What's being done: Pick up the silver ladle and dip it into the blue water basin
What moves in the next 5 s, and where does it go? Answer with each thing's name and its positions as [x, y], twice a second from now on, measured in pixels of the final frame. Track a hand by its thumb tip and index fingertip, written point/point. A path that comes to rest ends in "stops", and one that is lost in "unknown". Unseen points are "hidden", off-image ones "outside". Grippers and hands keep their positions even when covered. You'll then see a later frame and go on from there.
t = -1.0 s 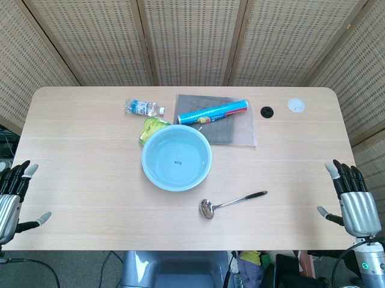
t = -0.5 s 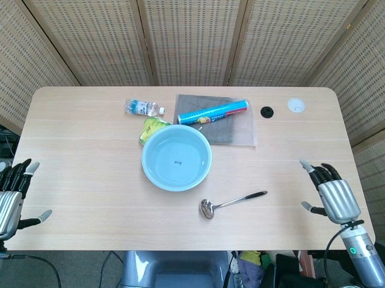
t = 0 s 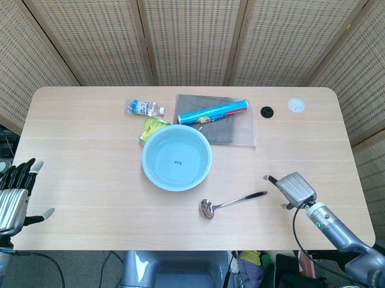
silver ladle with black handle: [233, 202] [233, 202] [233, 202] [233, 202] [233, 202] [233, 203] [237, 207] [250, 198] [270, 193] [284, 178] [264, 162]
right robot hand: [282, 206]/[264, 178] [266, 203]/[254, 187] [259, 202]/[246, 189] [256, 201]/[245, 192] [254, 200]/[246, 193] [254, 200]/[246, 193] [257, 200]/[250, 194] [273, 197]/[270, 192] [293, 195]/[291, 189] [308, 181]/[306, 176] [289, 163]/[288, 158]

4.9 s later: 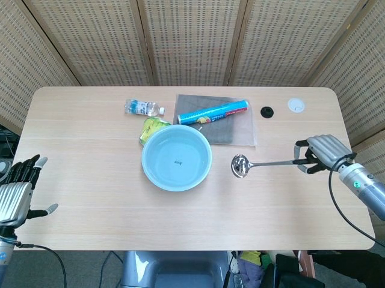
silver ladle with black handle: [273, 164] [229, 153] [220, 150] [215, 150] [214, 150] [208, 151] [202, 155] [195, 167] [194, 166] [194, 159] [199, 159]
left robot hand: [58, 205]/[47, 158] [55, 202]/[42, 155] [53, 200]/[40, 154] stops
right robot hand: [298, 166]/[297, 160] [253, 154]/[251, 148] [242, 152]/[240, 146] [232, 150]/[230, 143] [228, 147]/[227, 141] [221, 146]/[220, 139] [218, 150]/[216, 144] [213, 163]/[211, 157] [210, 165]/[208, 159] [211, 161]/[210, 154] [216, 161]/[215, 154]

